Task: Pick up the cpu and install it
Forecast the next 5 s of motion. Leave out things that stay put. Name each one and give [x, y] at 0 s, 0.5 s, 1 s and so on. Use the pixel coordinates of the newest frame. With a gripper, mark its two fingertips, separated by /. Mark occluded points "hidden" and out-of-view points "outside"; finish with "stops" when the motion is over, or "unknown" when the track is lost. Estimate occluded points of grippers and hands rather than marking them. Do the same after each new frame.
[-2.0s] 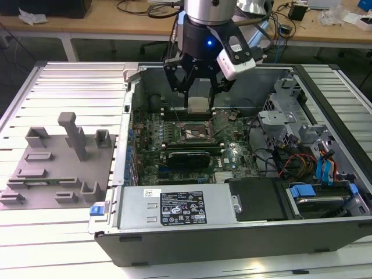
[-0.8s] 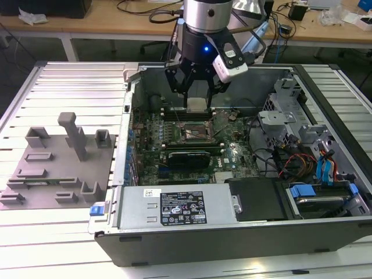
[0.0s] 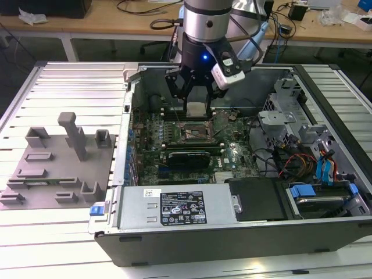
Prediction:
silver square CPU: [196, 110] [196, 112] [196, 114] [195, 115] [195, 116] [195, 117] stops
gripper: [205, 111]/[186, 111] [205, 113]/[186, 113] [205, 114]/[186, 114] [204, 117]/[186, 117] [204, 116]/[186, 116] [204, 119]/[186, 119] stops

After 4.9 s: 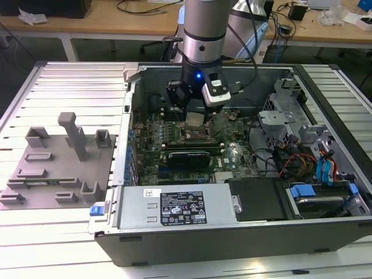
gripper: [203, 122]/[186, 120] [203, 123]/[186, 119] [203, 124]/[186, 119] [203, 125]/[187, 118] [202, 125]/[187, 118] [202, 126]/[188, 117] [201, 126]/[189, 117] [200, 127]/[190, 116] [199, 128]/[191, 116] stops

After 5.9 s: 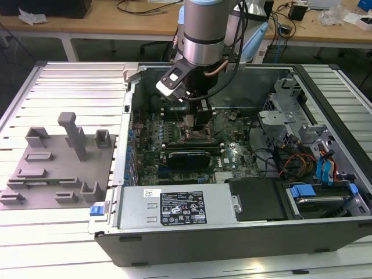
silver square CPU: [194, 121] [194, 121] [194, 121] [196, 122] [197, 123] [197, 124] [197, 125] [196, 126] stops
gripper: [197, 130]/[193, 117] [197, 130]/[193, 118] [197, 130]/[194, 118] [199, 130]/[195, 118] [200, 131]/[196, 119] [200, 133]/[196, 120] [199, 134]/[196, 122] stops

